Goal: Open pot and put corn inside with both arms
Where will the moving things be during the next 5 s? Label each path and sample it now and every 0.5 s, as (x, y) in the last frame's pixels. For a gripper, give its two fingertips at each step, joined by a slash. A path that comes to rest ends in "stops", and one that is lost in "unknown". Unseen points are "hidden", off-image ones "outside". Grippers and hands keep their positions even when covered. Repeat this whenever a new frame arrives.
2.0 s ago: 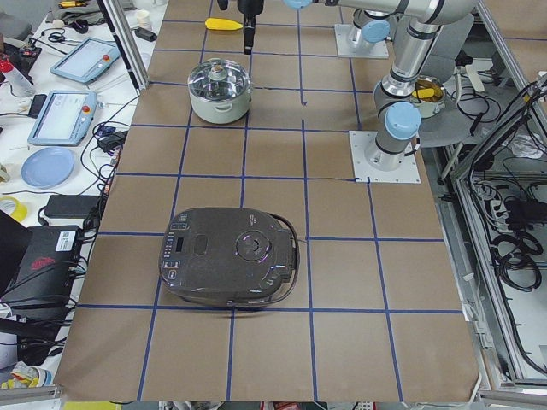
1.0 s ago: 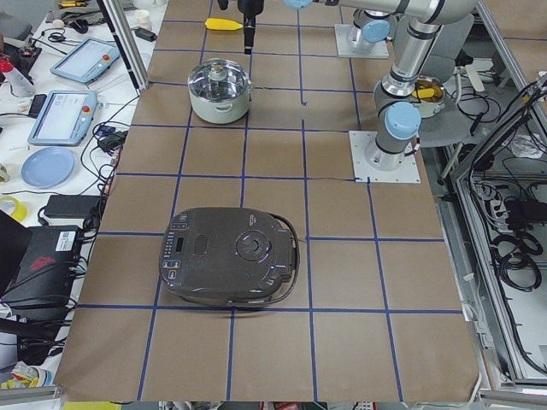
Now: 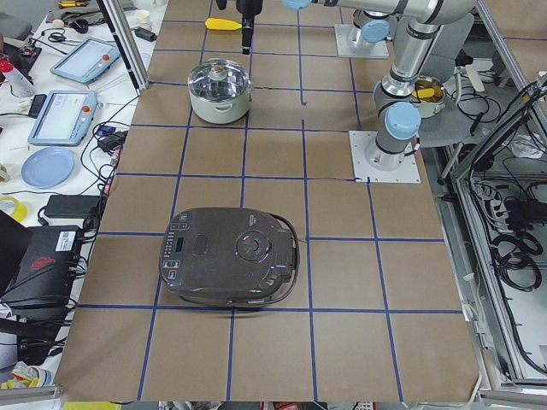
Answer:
glass pot lid: (219, 79) (219, 79) (219, 79) (219, 79) (218, 77) (216, 75) (214, 73) (209, 109) (209, 139) (222, 155) (235, 171)
yellow corn cob: (223, 25) (223, 25) hidden hidden hidden hidden hidden hidden (222, 24) (217, 43) (213, 62)
robot's left gripper: (246, 56)/(246, 39) (239, 66)/(240, 50) (212, 82)/(212, 65) (204, 78)/(205, 63) (212, 83)/(214, 68) (215, 81)/(216, 71) (211, 73)/(211, 64) (200, 105)/(200, 96) (208, 154)/(211, 144) (227, 170)/(229, 160) (233, 171)/(234, 161)
robot's right gripper: outside outside outside (225, 7)/outside (221, 22)/(224, 13) (217, 32)/(220, 22) (218, 34)/(221, 25) (220, 32)/(221, 28) (215, 28)/(216, 24) (209, 40)/(210, 36) (207, 69)/(208, 65)

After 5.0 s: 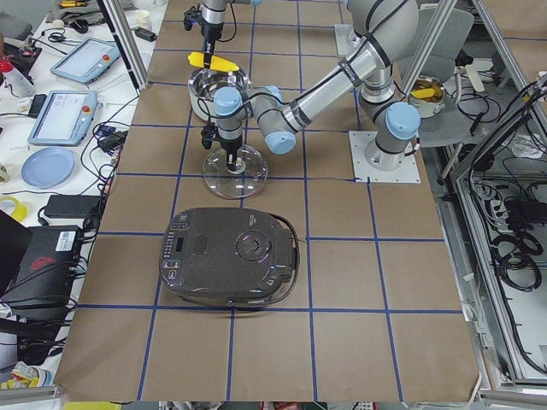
yellow corn cob: (213, 62) (219, 75) (221, 83) (220, 88) (220, 93) stops
robot's left gripper: (233, 171)/(234, 161) (233, 174)/(234, 158) (233, 145)/(236, 125) (235, 71)/(237, 53) (244, 55)/(245, 38) (249, 56)/(250, 40) stops
robot's right gripper: (207, 69)/(208, 65) (216, 89)/(216, 84) (220, 95)/(220, 90) (221, 99)/(221, 92) (219, 95)/(220, 82) (216, 68)/(217, 56) (229, 26)/(229, 14) (250, 2)/outside outside outside outside

